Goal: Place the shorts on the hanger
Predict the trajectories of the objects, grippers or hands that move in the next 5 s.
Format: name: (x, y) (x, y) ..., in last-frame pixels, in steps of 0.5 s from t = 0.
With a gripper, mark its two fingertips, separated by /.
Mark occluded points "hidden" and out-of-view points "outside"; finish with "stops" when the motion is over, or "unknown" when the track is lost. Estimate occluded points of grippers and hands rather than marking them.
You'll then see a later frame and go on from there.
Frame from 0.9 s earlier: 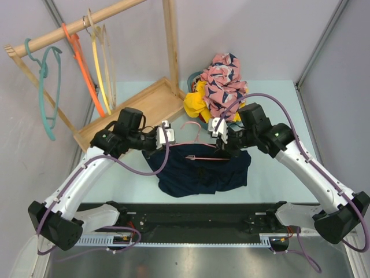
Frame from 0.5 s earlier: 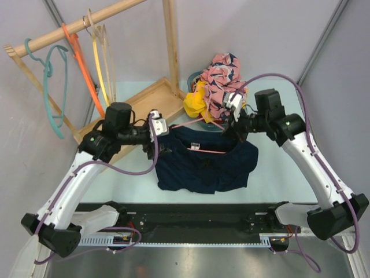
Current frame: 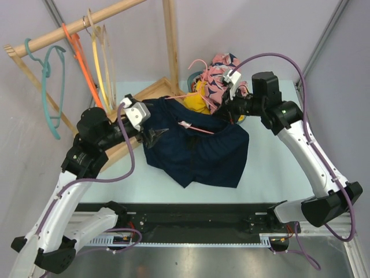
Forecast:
navy blue shorts: (197, 143) (199, 141) (189, 136) (185, 132) (181, 125) (177, 103) (171, 80) (166, 74) (164, 74) (162, 76) (162, 79)
pink wire hanger: (195, 107) (193, 106) (180, 99) (174, 94) (172, 87) (167, 59) (158, 32) (153, 28) (150, 29) (147, 32) (146, 35)
robot's left gripper: (154, 106)/(168, 128) (159, 110)/(174, 130) (185, 102)/(193, 105) (190, 97)/(193, 97) (191, 94)/(191, 94) (187, 64)/(187, 64) (178, 23)/(178, 23) (170, 23)/(170, 23) (167, 26)/(167, 26) (164, 28)/(165, 28) (152, 35)/(159, 25)
robot's right gripper: (213, 114)/(213, 114) (209, 115)/(209, 115) (193, 111)/(193, 111) (188, 105)/(188, 105) (184, 105)/(184, 105) (189, 94)/(209, 84) (215, 83)/(236, 75) (220, 83)/(241, 76) (218, 85)/(240, 77) stops

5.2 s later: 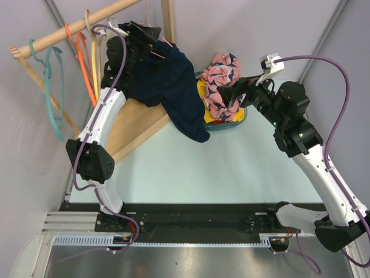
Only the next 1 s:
robot's left gripper: (149, 41)/(158, 28) (149, 46)/(163, 35) (157, 75)/(176, 74)
robot's right gripper: (219, 86)/(240, 79) (220, 88)/(241, 80) (225, 96)/(245, 88)

